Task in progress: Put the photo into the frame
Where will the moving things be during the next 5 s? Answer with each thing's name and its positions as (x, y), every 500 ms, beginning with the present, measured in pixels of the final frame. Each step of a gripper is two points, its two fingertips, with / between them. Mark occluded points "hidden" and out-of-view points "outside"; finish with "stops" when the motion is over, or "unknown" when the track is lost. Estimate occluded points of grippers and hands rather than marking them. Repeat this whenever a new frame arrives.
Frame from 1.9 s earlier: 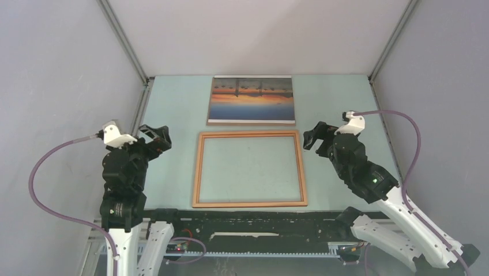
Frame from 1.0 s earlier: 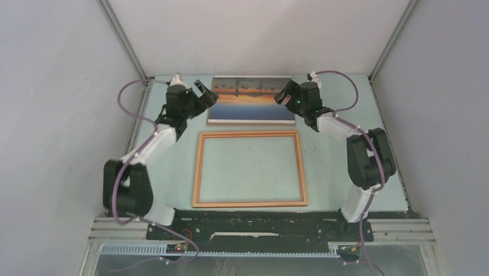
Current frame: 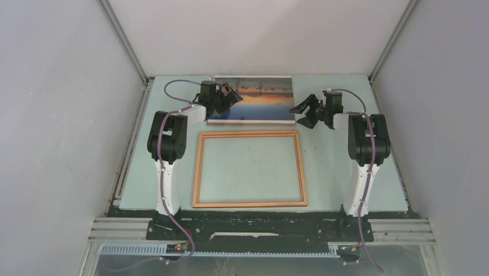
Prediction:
clear plastic sheet: (251, 100) (251, 100) (251, 99) (251, 98) (251, 97) (251, 98) (250, 110) (247, 128) (247, 146) (247, 161) (247, 163)
robot's left gripper: (230, 109)/(241, 99) (229, 109)/(240, 97) (229, 109)/(240, 97) (229, 109)/(239, 97) (229, 109)/(239, 98) (223, 107)/(237, 98) (195, 107)/(212, 99) (184, 139)/(202, 132) (185, 146)/(203, 138) stops
robot's right gripper: (291, 111)/(297, 120) (291, 112)/(296, 120) (291, 108)/(296, 116) (289, 110)/(291, 115) (287, 104)/(288, 107) (287, 107)/(287, 107) (285, 103)/(285, 103) (287, 135)/(287, 135) (287, 163)/(287, 163) (290, 169)/(290, 169) (289, 174)/(289, 174)

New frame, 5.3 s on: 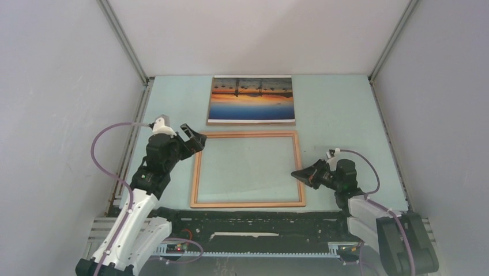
robot's left gripper: (187, 144)/(204, 136) (185, 158)/(196, 146) (190, 161)/(193, 156) stops

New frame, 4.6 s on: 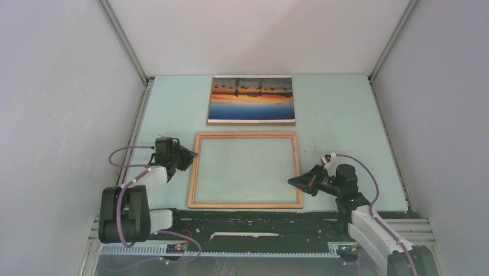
robot's right gripper: (288, 181)/(288, 181) (285, 178)/(285, 178) (285, 177)/(285, 177) (284, 178)/(284, 178) (281, 180)/(281, 180) (280, 182)/(280, 182) (282, 186)/(286, 191) (287, 182)/(292, 186) (287, 172)/(291, 174) (283, 163)/(283, 163) (283, 161)/(283, 161)

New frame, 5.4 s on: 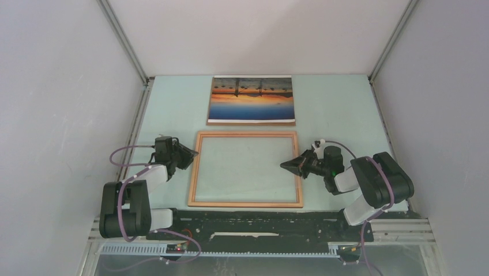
robot's left gripper: (194, 158)/(197, 153) (194, 158)/(197, 153) (194, 158)/(197, 153) (194, 158)/(197, 152) (193, 157)/(196, 152) (192, 157)/(195, 152) (193, 157)/(196, 152) (193, 157)/(196, 152) (193, 157)/(196, 152) (192, 157)/(195, 151) (183, 134)/(197, 122)
robot's right gripper: (281, 163)/(281, 163) (281, 166)/(281, 166) (280, 170)/(280, 170) (279, 171)/(279, 171) (277, 167)/(277, 167) (277, 167)/(277, 167) (276, 164)/(282, 168) (279, 169)/(291, 173) (291, 173)/(305, 176) (287, 169)/(303, 171) (299, 119)/(310, 128)

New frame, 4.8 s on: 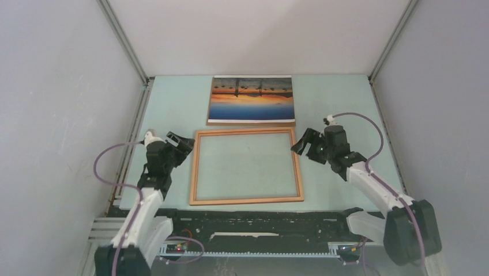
robot's left gripper: (183, 152)/(193, 140) (202, 111)/(217, 99) (228, 90)/(243, 82) (228, 105)/(239, 94) stops
robot's right gripper: (293, 148)/(308, 154) (297, 96)/(304, 106) (298, 103)/(302, 109) (295, 108)/(299, 114) (292, 109)/(296, 116) (292, 110)/(296, 116) (291, 111)/(295, 117) (292, 113)/(295, 119) (293, 114)/(296, 120) (292, 115)/(295, 120) (288, 112)/(289, 115)

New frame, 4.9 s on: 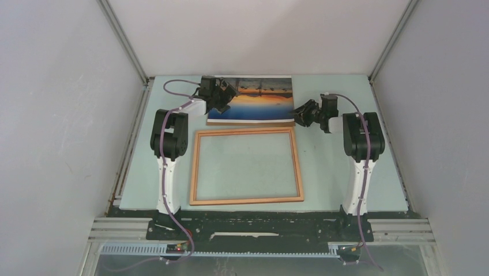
sunset photo: (251, 99) (250, 98) (248, 100) (259, 99) (265, 105) (275, 125) (261, 146) (240, 162) (235, 164) stops
robot's left gripper: (230, 106)/(240, 94) (223, 104)/(238, 95) (220, 98)/(238, 92) (202, 128)/(217, 121) (196, 146)/(212, 138) (232, 146)/(243, 138) (241, 132)/(250, 122) (199, 149)/(208, 135) (181, 161)/(192, 144) (187, 160)/(197, 143) (188, 156)/(198, 140)
robot's right gripper: (288, 113)/(290, 117) (285, 107)/(285, 107) (281, 91)/(281, 91) (269, 99)/(269, 99) (279, 112)/(279, 112) (312, 133)/(312, 133) (265, 149)/(265, 149) (228, 168)/(228, 168) (216, 170)/(216, 170) (210, 173)/(210, 173) (210, 172)/(210, 172)

